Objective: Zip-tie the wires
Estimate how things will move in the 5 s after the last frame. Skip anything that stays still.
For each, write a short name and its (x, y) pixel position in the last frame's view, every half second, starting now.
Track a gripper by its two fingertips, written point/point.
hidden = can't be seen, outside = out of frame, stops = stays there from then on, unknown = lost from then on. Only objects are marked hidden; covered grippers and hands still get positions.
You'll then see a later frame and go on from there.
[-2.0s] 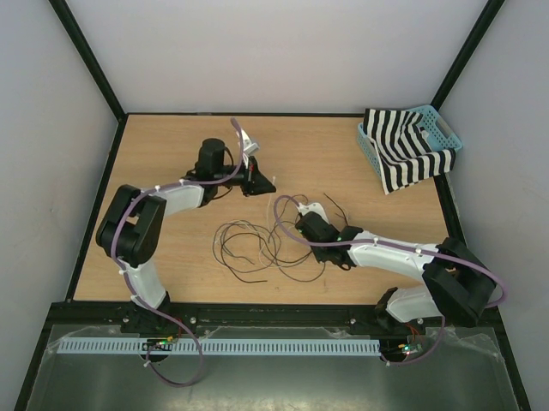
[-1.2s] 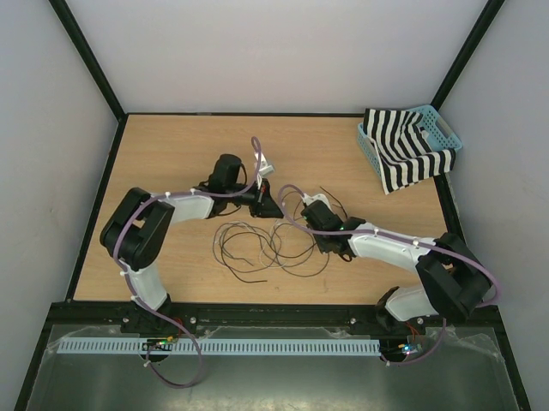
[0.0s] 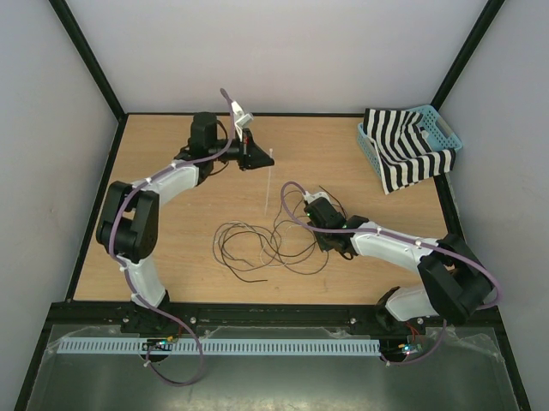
white zip tie: (269, 182) (269, 195) (266, 209) (272, 220) (273, 225) (271, 225) (265, 227) (261, 231) stops
robot's left gripper: (274, 161)/(274, 162) (275, 173)/(275, 173) (275, 188)/(275, 188) (284, 196)/(284, 196) (283, 205)/(283, 205) (279, 204)/(279, 205) (273, 207)/(273, 208) (268, 212)/(269, 213) stops
robot's right gripper: (326, 240)/(326, 240) (326, 239)/(326, 239) (326, 239)/(326, 239) (326, 239)/(326, 239) (326, 239)/(326, 239) (326, 239)/(326, 239) (324, 236)/(324, 236) (324, 237)/(324, 237) (313, 236)/(323, 231) (271, 256)/(282, 244) (257, 293)/(264, 279)

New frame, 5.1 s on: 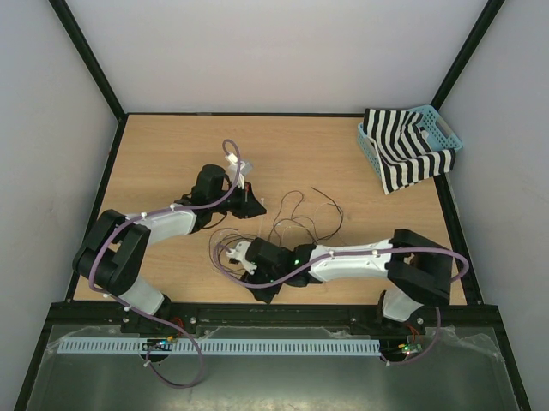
robot's right gripper: (257, 297)/(264, 283) (253, 291)/(259, 277) (240, 282)/(246, 268) (241, 280)/(247, 266) (250, 284)/(254, 274) (248, 281)/(248, 281) (230, 275)/(230, 275) (222, 267)/(222, 267) (225, 264)/(225, 261) (234, 277)/(237, 256) (258, 263)/(267, 243)

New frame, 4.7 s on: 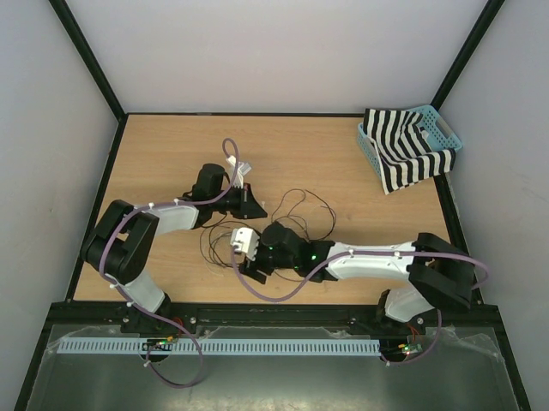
robot's left gripper: (266, 214)/(266, 214) (266, 214)/(266, 214) (265, 217)/(265, 217) (265, 220)/(265, 220) (266, 223)/(266, 223) stops
robot's right gripper: (243, 272)/(248, 250) (268, 267)/(277, 245) (266, 273)/(275, 251) (265, 259)/(275, 238) (270, 247)/(282, 227) (272, 244)/(285, 224) (278, 245)/(292, 222) (274, 259)/(281, 230) (270, 277)/(268, 250) (266, 274)/(264, 247) (270, 264)/(269, 238)

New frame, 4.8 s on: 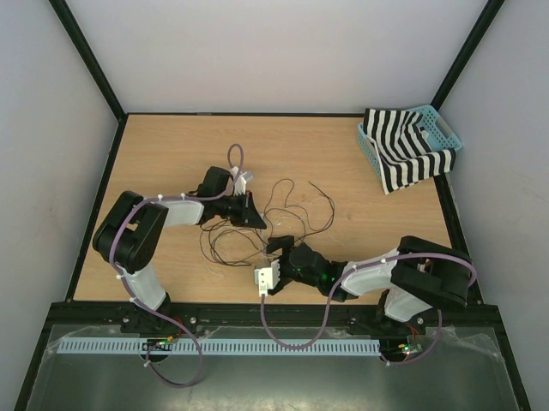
robot's right gripper: (268, 266)/(267, 240) (270, 261)/(269, 236) (270, 261)/(269, 236) (271, 262)/(270, 236) (269, 260)/(269, 235) (264, 255)/(263, 231) (266, 249)/(266, 226) (263, 249)/(263, 226) (260, 252)/(261, 229) stops

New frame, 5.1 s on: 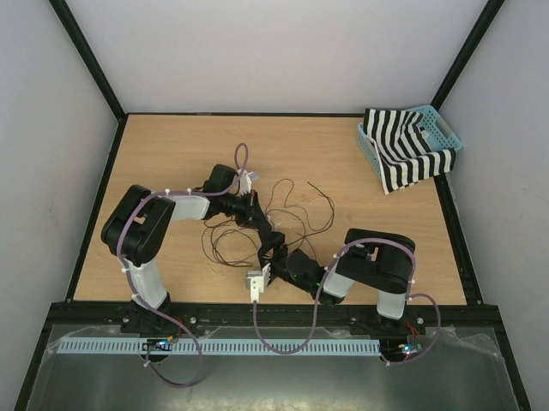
robot's right gripper: (258, 254)/(257, 232) (254, 257)/(252, 236) (250, 262)/(248, 241) (248, 264)/(246, 244) (247, 268)/(244, 249) (247, 269)/(245, 259) (246, 268)/(245, 265) (246, 268)/(246, 267) (250, 262)/(250, 261) (259, 261)/(259, 260) (267, 256)/(268, 256)

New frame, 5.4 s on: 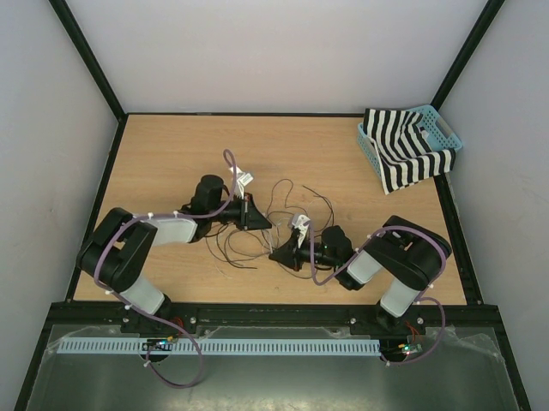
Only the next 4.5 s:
robot's left gripper: (271, 225)/(271, 225) (270, 227)/(270, 228) (272, 230)/(273, 231) (271, 232)/(271, 232) (273, 233)/(273, 234) stops

